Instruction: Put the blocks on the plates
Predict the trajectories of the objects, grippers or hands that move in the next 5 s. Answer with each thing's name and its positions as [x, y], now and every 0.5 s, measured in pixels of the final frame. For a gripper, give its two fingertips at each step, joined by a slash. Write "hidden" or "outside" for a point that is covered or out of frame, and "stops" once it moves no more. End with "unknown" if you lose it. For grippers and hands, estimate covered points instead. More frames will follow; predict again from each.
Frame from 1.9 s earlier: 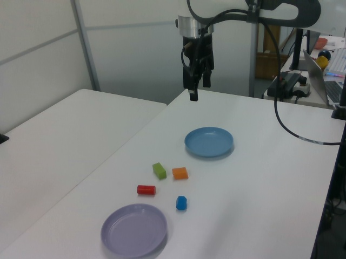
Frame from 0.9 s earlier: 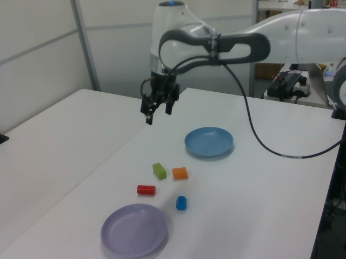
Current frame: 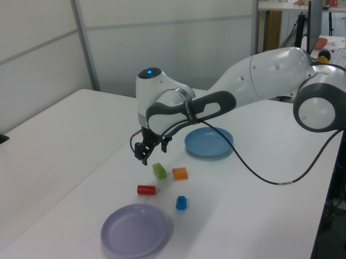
green block: [159, 171] [160, 171] [161, 170] [159, 165] [183, 142] [202, 136] [201, 141] stops
gripper: [164, 152]/[146, 164] [166, 157]/[150, 171] [165, 165]/[156, 173] [162, 165]/[156, 170] [181, 130]/[175, 134] [204, 134]/[198, 138] [205, 132]/[193, 141] [188, 127]/[177, 142] [182, 146]/[175, 164] [187, 159]/[183, 178] [188, 168]/[186, 181]

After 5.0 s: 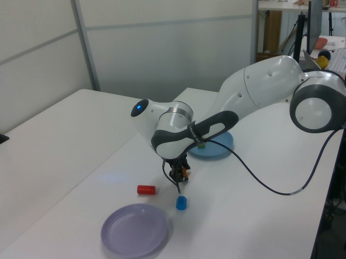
orange block: [181, 173] [180, 171] [188, 151] [205, 142] [209, 147] stops
red cylinder block: [146, 190] [146, 190] [146, 190] [146, 190] [146, 190] [146, 190] [146, 190] [146, 190] [146, 190] [141, 191] [126, 196]
gripper: [188, 169]/[186, 180] [187, 170]/[186, 177] [191, 146]/[188, 153] [213, 137]/[210, 143] [211, 135]/[205, 147] [185, 133]/[177, 150] [160, 154]/[152, 173] [153, 174]/[145, 193] [154, 187]/[149, 198] [147, 188]/[144, 195] [126, 196]/[123, 204]

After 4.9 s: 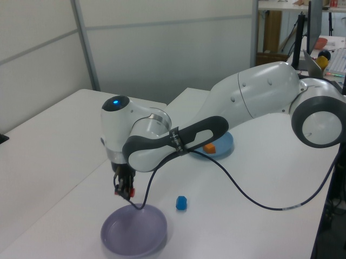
red cylinder block: [125, 192] [127, 208] [127, 217] stops
blue block: [181, 203] [181, 203] [181, 203] [181, 203] [181, 203] [181, 202] [180, 201] hidden [167, 200] [167, 199] [166, 196]
gripper: [131, 189]/[128, 197] [129, 211]/[127, 220] [132, 197]/[126, 218] [168, 166]/[165, 189] [182, 181]/[181, 203] [187, 190]/[188, 210] [185, 196]/[186, 205] [172, 193]/[172, 201] [162, 185]/[163, 204] [164, 181]/[164, 204] [169, 187]/[169, 203]

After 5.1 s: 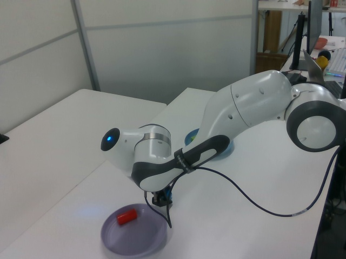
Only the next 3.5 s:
blue block: [166, 195] [164, 194] [149, 197] [144, 206] [146, 217] stops
gripper: [169, 188]/[169, 203] [168, 190]/[168, 200] [151, 186]/[151, 196] [147, 203]/[147, 214] [148, 201]/[148, 220] [143, 171]/[139, 192] [160, 138]/[148, 156] [178, 118]/[164, 134]

